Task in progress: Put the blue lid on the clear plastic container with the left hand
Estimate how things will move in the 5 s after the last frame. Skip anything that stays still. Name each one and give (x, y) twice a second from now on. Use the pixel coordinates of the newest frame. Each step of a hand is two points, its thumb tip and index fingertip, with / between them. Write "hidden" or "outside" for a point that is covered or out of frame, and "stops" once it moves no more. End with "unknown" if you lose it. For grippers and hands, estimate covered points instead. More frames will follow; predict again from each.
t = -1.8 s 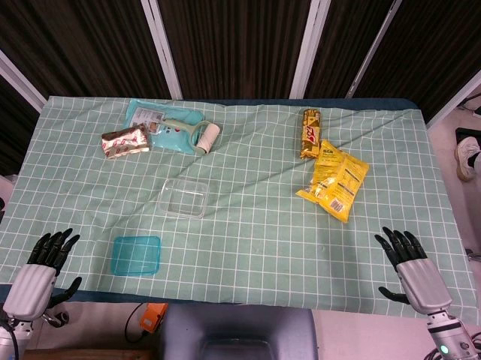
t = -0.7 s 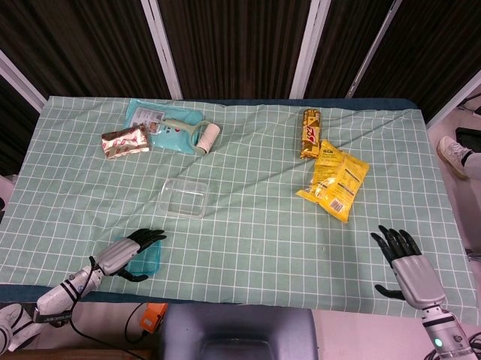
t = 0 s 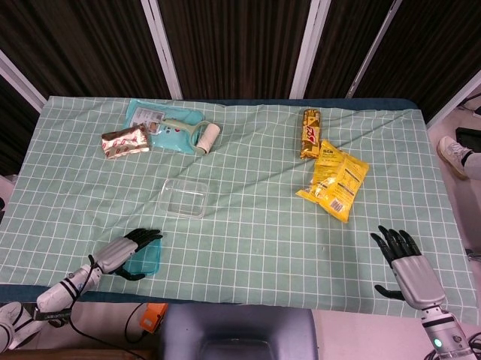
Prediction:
translucent blue lid: (136, 255) (136, 255) (135, 254) (129, 251) (153, 223) (173, 200) (180, 200) (180, 200) (180, 200) (184, 201) (185, 202)
left robot hand: (144, 275)/(162, 236) (145, 275)/(162, 236) (144, 274)/(160, 235) (135, 273)/(153, 229) (158, 243)/(179, 202) (177, 219)/(202, 180) (183, 219)/(209, 183) (183, 220)/(208, 184) (185, 219)/(210, 184) (188, 220)/(213, 184) (189, 221)/(214, 186)
right robot hand: (376, 286)/(371, 233) (376, 286)/(371, 233) (376, 286)/(371, 234) (375, 287)/(371, 235) (378, 284)/(375, 231) (381, 281)/(379, 228) (384, 279)/(384, 226) (384, 279)/(383, 227) (385, 279)/(385, 226) stops

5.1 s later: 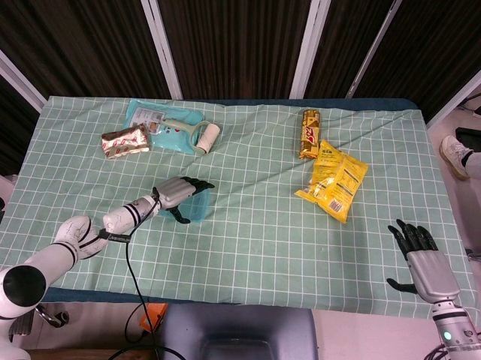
left robot hand: (189, 221)/(214, 187) (189, 222)/(213, 186) (190, 222)/(213, 187) (189, 223)/(212, 187) (188, 222)/(210, 185) (188, 221)/(209, 183) (186, 218)/(207, 181) (184, 220)/(207, 183) (170, 219)/(190, 182) (165, 218)/(182, 181) (165, 219)/(182, 183)

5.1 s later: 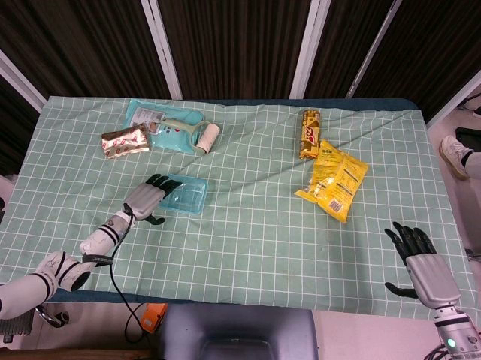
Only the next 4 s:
left robot hand: (165, 220)/(182, 183) (165, 220)/(183, 184) (164, 223)/(183, 186) (160, 232)/(179, 195) (156, 232)/(174, 196) (156, 235)/(175, 198) (158, 236)/(177, 200) (159, 236)/(177, 201) (159, 230)/(177, 193)

